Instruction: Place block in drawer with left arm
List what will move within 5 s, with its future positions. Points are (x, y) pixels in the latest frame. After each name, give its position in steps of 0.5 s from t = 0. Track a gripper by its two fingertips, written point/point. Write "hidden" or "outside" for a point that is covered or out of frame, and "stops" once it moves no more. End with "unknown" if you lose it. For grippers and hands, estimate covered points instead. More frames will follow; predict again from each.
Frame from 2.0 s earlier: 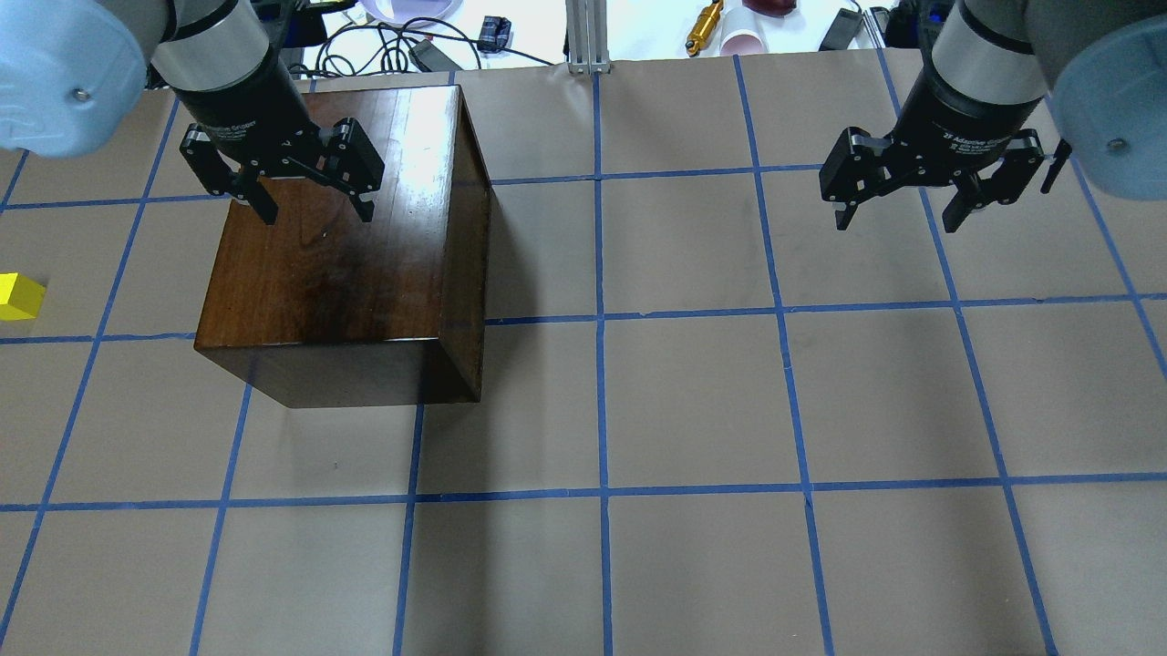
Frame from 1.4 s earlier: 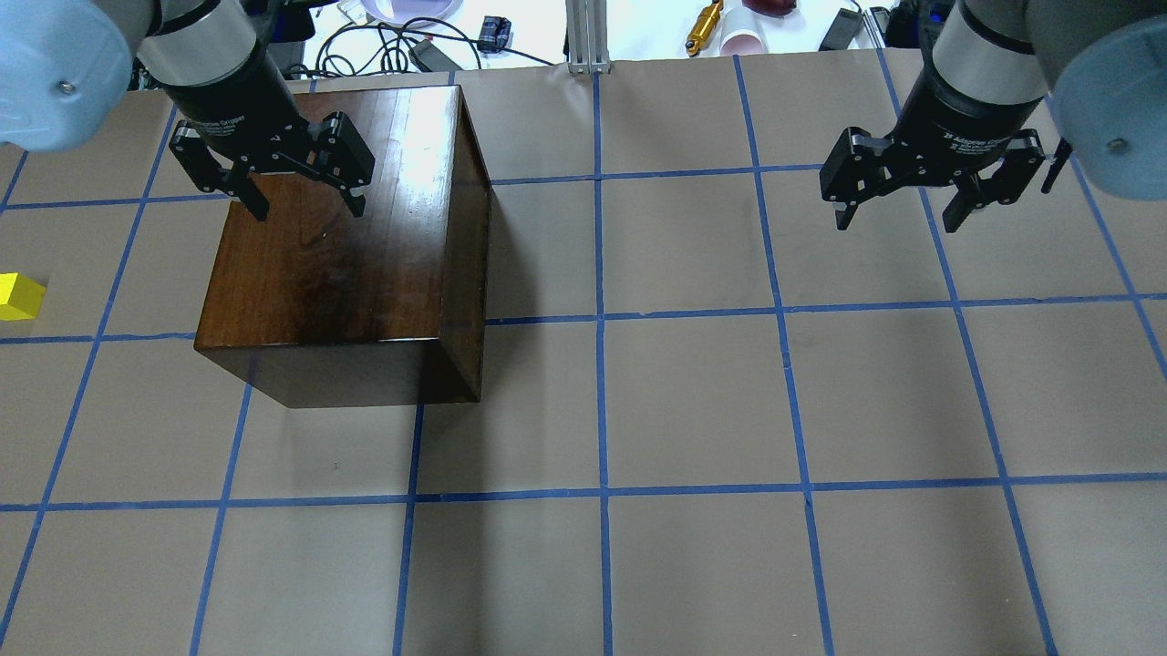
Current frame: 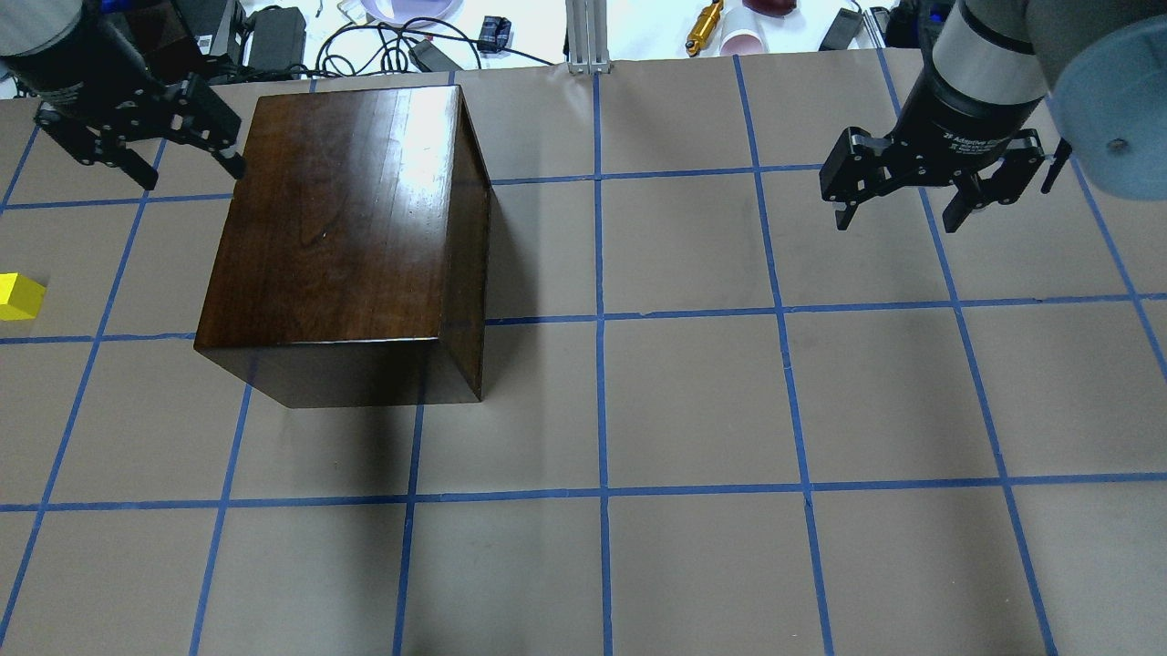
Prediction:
wooden drawer with pale interior: hidden hidden hidden hidden hidden hidden hidden (316, 241) (306, 241) (295, 241) (285, 242)
left gripper: (149, 186)/(239, 175) (148, 202)/(225, 192) (146, 218)/(212, 208) (148, 233)/(203, 223) (175, 244)/(222, 231) (180, 246)/(225, 233) (184, 247)/(226, 233) (182, 245)/(223, 231) (170, 239)/(217, 228) (158, 234)/(209, 228) (147, 229)/(201, 229)

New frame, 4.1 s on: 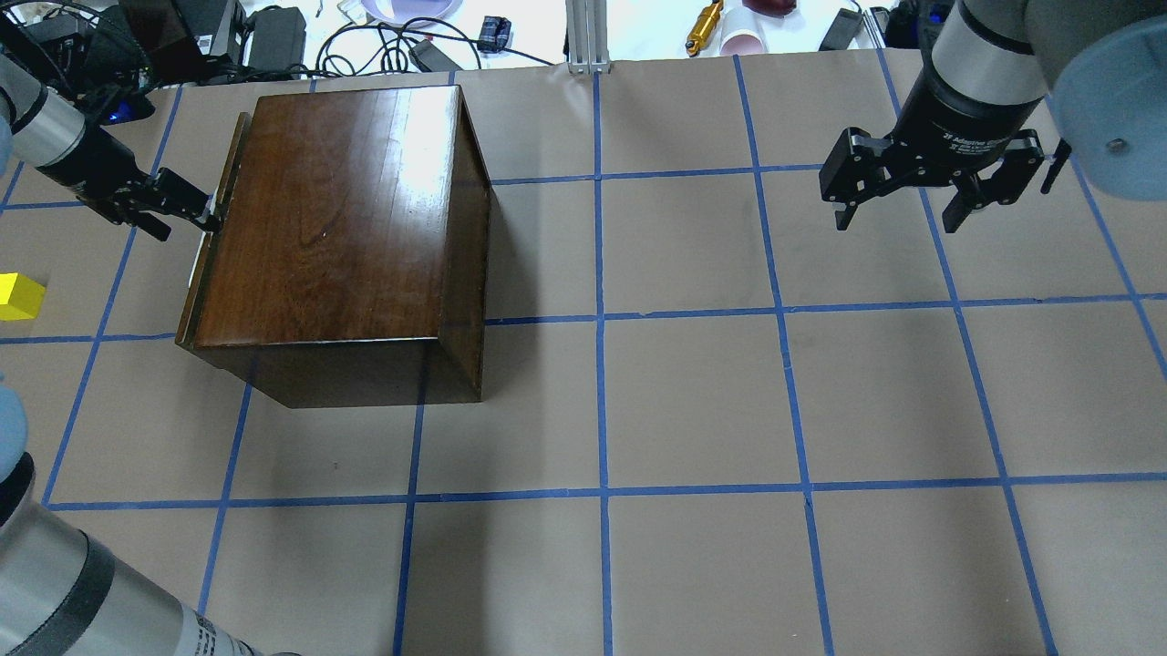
wooden drawer with pale interior: (303, 241) (293, 241) (282, 242) (272, 242) (263, 242) (254, 243) (245, 244) (233, 246) (226, 246) stops
left gripper: (166, 237)/(215, 228) (155, 232)/(207, 228) (144, 228)/(199, 229) (134, 224)/(190, 229) (125, 220)/(183, 228) (115, 216)/(175, 228) (106, 214)/(165, 227) (93, 209)/(152, 227) (84, 210)/(144, 229) (79, 208)/(139, 225) (13, 191)/(78, 199)

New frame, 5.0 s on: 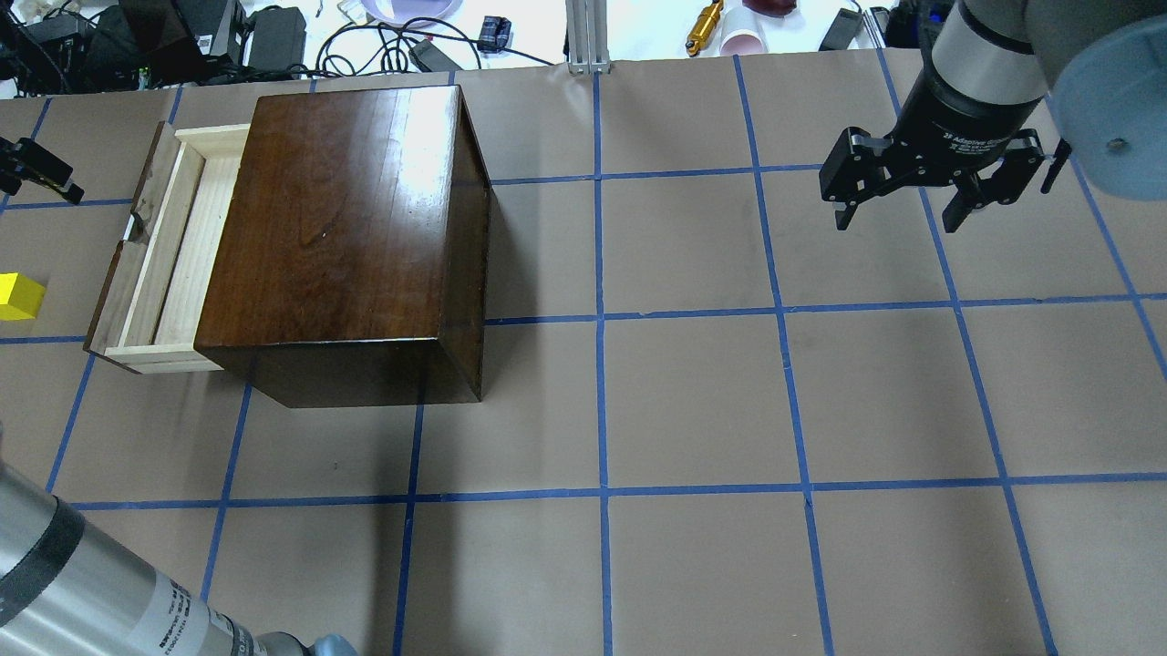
yellow block: (18, 297) (18, 297) (18, 297) (18, 297) (18, 297) (16, 293) (0, 262) (0, 186) (34, 155) (116, 177) (191, 211)
left gripper: (13, 191)/(78, 199) (2, 226)/(24, 229) (0, 256)/(24, 254) (0, 284)/(33, 277) (0, 294)/(34, 287) (0, 301)/(33, 293) outside (0, 171)/(11, 169) (4, 147)/(60, 150) (80, 167)/(147, 171) (160, 200)/(220, 200)

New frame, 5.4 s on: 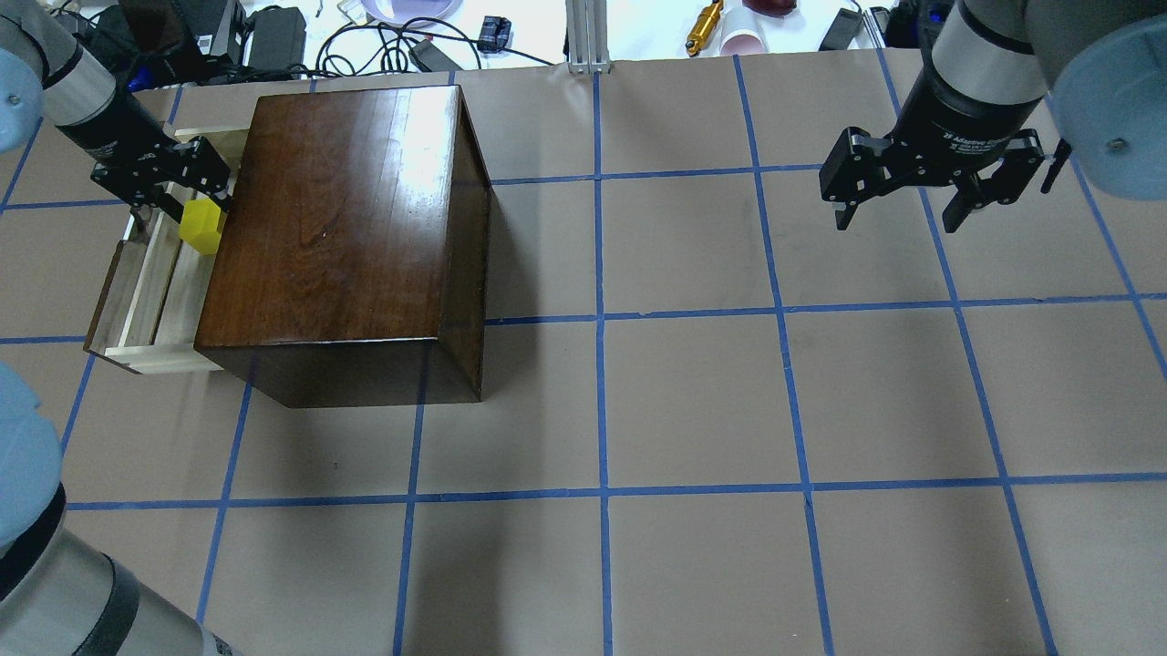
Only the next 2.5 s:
left gripper: (175, 213)/(230, 202) (152, 187)/(225, 169) (151, 159)/(232, 143) (196, 151)/(285, 140) (243, 190)/(336, 188) (260, 220)/(353, 221)

